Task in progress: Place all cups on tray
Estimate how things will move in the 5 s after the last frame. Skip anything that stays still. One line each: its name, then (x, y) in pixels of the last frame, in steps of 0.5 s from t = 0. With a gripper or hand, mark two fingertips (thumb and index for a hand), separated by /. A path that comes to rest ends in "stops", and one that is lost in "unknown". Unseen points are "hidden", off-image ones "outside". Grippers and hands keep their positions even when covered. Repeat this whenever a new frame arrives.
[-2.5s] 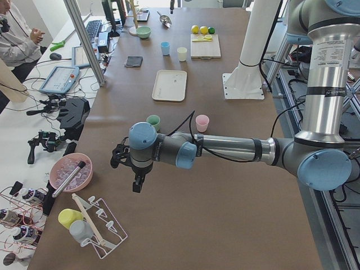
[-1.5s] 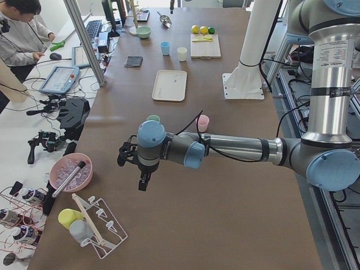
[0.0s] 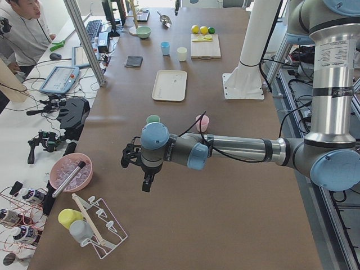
cream cup: (182, 54) (182, 54) (182, 54) (182, 54) (182, 54) (182, 54) (182, 54) (181, 56) (179, 62) (178, 66) (177, 69)
hand on the left: (18, 67)/(17, 73) (19, 67)/(18, 73) (21, 48)/(19, 51) (23, 28)/(20, 28) (26, 7)/(22, 4) (35, 17)/(33, 16) (45, 31)/(46, 33) (51, 39)/(54, 44) stops
hand on the right: (52, 36)/(52, 40) (51, 37)/(51, 41) (46, 28)/(45, 31) (40, 18)/(38, 20) (34, 7)/(31, 8) (42, 15)/(39, 17) (52, 24)/(50, 29) (58, 30)/(56, 36) stops
robot's left gripper: (147, 188)/(153, 168) (153, 178)/(157, 159) (157, 173)/(160, 154) (159, 168)/(162, 149) (160, 165)/(162, 146) (161, 164)/(163, 146) (163, 165)/(165, 147) (164, 166)/(166, 148) (170, 156)/(170, 139) (180, 139)/(179, 123) (187, 133)/(186, 118)
robot's right gripper: (177, 15)/(177, 13) (177, 17)/(176, 15) (175, 23)/(175, 21) (178, 31)/(179, 29) (183, 42)/(183, 40) (184, 49)/(184, 46) (184, 49)/(184, 48) (183, 48)/(183, 48) (180, 53)/(180, 53) (179, 63)/(179, 63) (178, 65)/(178, 65)

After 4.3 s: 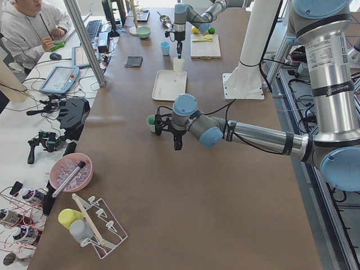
cream cup: (178, 65) (177, 67) (176, 70) (175, 72) (175, 72) (175, 72) (175, 72) (175, 72) (175, 72) hidden hidden
pink cup: hidden hidden hidden (202, 123) (202, 123) (201, 124) (198, 119) (192, 111) (185, 102) (180, 96) (175, 90)
robot's left gripper: (176, 146)/(175, 129) (185, 134)/(183, 119) (190, 131)/(188, 117) (195, 129)/(193, 115) (200, 131)/(198, 118) (204, 132)/(203, 122) (205, 130)/(205, 124) (202, 123)/(202, 123) (186, 105)/(186, 105) (174, 91)/(174, 90) (172, 90)/(172, 89)
robot's right gripper: (180, 59)/(180, 59) (178, 65)/(178, 64) (178, 66)/(178, 65) (178, 67)/(179, 63) (175, 60)/(177, 55) (175, 51)/(177, 47) (175, 49)/(177, 45) (175, 50)/(177, 45) (174, 49)/(177, 44) (170, 43)/(173, 39) (167, 40)/(169, 35)

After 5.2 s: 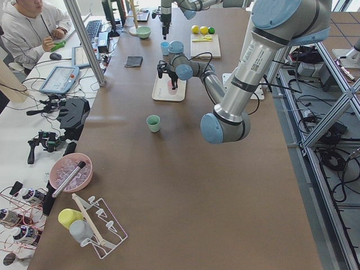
robot's left gripper: (174, 90)/(174, 89) (176, 90)/(176, 89) (176, 92)/(176, 87) (176, 92)/(176, 85) (171, 90)/(170, 83) (161, 91)/(161, 84) (156, 101)/(156, 93) (154, 102)/(155, 95) (154, 102)/(155, 95) (154, 102)/(155, 94) (153, 108)/(153, 100)
robot's right gripper: (166, 39)/(168, 34) (164, 41)/(166, 35) (164, 42)/(165, 38) (164, 43)/(166, 39) (166, 43)/(166, 42) (164, 44)/(164, 44) (163, 53)/(163, 53) (164, 62)/(165, 62) (165, 65)/(165, 65) (165, 66)/(165, 66) (163, 65)/(165, 61)

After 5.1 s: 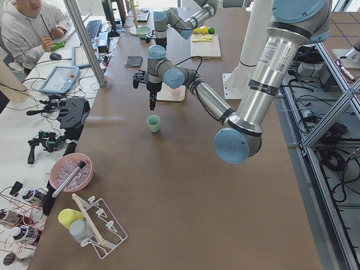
green cup: (154, 123) (154, 123) (154, 123) (154, 123) (154, 124) (154, 118) (155, 104) (157, 89) (160, 87) (161, 87) (162, 89)
hand on the left: (50, 39)/(53, 43) (50, 39)/(53, 43) (50, 39)/(53, 43) (50, 39)/(53, 43) (50, 39)/(53, 43) (39, 22)/(39, 20) (40, 16)/(40, 13) (58, 31)/(62, 33) (51, 38)/(54, 41) (45, 43)/(48, 47) (45, 43)/(48, 46)
robot's left gripper: (152, 111)/(153, 103) (149, 126)/(150, 118) (152, 129)/(154, 122) (154, 130)/(155, 123) (154, 130)/(155, 125) (154, 122)/(154, 122) (154, 104)/(154, 104) (158, 90)/(158, 90) (159, 87)/(159, 86) (162, 88)/(162, 88) (162, 89)/(162, 89)
robot's right gripper: (161, 63)/(164, 59) (158, 53)/(162, 48) (159, 52)/(162, 47) (159, 52)/(162, 47) (160, 52)/(162, 46) (160, 52)/(163, 46) (160, 51)/(163, 45) (161, 49)/(164, 44) stops

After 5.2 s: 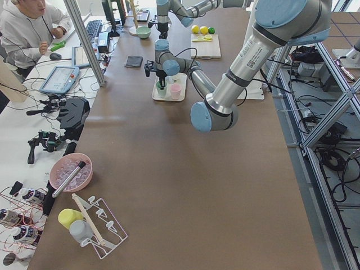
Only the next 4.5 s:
hand on the left: (45, 43)/(48, 46) (45, 43)/(48, 46) (46, 43)/(48, 46) (47, 43)/(50, 45) (48, 42)/(51, 44) (46, 40)/(49, 42) (44, 37)/(47, 40) (41, 41)/(44, 44) (40, 46)/(43, 48) (40, 48)/(43, 50)
hand on the right: (55, 30)/(53, 35) (55, 30)/(53, 35) (55, 30)/(54, 36) (56, 30)/(54, 36) (56, 30)/(55, 36) (55, 29)/(57, 33) (53, 27)/(59, 31) (50, 30)/(56, 33) (47, 34)/(53, 37) (46, 37)/(52, 40)
robot's left gripper: (162, 90)/(162, 89) (162, 90)/(162, 89) (160, 91)/(160, 84) (151, 105)/(152, 94) (142, 140)/(149, 127) (152, 166)/(159, 151) (158, 176)/(165, 160) (159, 175)/(165, 158) (158, 172)/(164, 156) (157, 172)/(164, 156)
robot's right gripper: (163, 49)/(166, 44) (163, 49)/(166, 44) (163, 48)/(166, 43) (160, 39)/(161, 34) (163, 25)/(163, 20) (170, 13)/(169, 7) (175, 11)/(174, 6) (176, 12)/(174, 7) stops

